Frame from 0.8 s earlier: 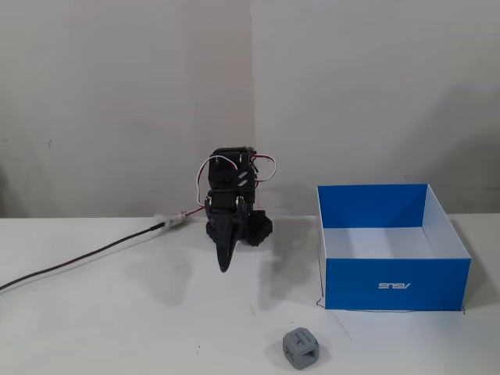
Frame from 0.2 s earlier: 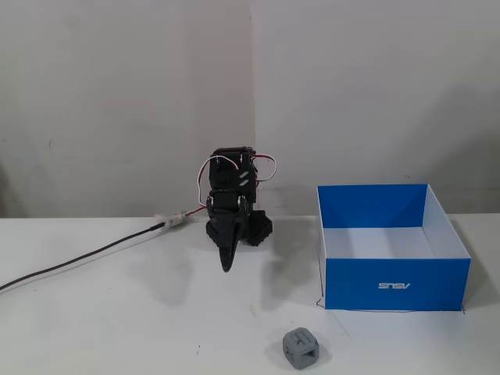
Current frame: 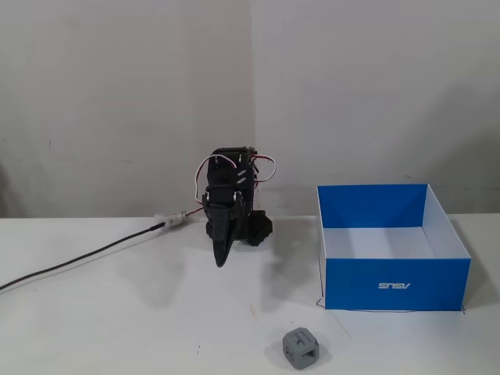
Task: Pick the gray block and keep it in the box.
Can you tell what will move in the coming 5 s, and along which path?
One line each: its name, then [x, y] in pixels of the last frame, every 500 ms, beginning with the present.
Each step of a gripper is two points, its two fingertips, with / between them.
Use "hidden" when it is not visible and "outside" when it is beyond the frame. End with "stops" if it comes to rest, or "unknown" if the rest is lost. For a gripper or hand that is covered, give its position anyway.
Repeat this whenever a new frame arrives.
gray block: [301, 348] [301, 348] [301, 348] [301, 348] [301, 348] [306, 330] [318, 285] [330, 240] [378, 195] [385, 249] [384, 264]
gripper: [221, 266]/[221, 266] [223, 238]/[223, 238] [262, 249]/[262, 249] [287, 294]/[304, 304] [300, 326]/[320, 344] [288, 340]/[305, 363] [284, 333]/[292, 344] [312, 264]/[321, 264] [376, 196]/[392, 189] [384, 212]/[404, 205] [301, 218]/[301, 218]

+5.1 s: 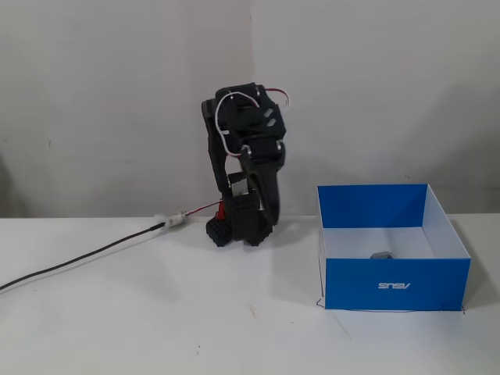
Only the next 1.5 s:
gripper: [278, 226]/[278, 226] [239, 241]/[239, 241] [230, 246]/[230, 246] [222, 269]/[222, 269]

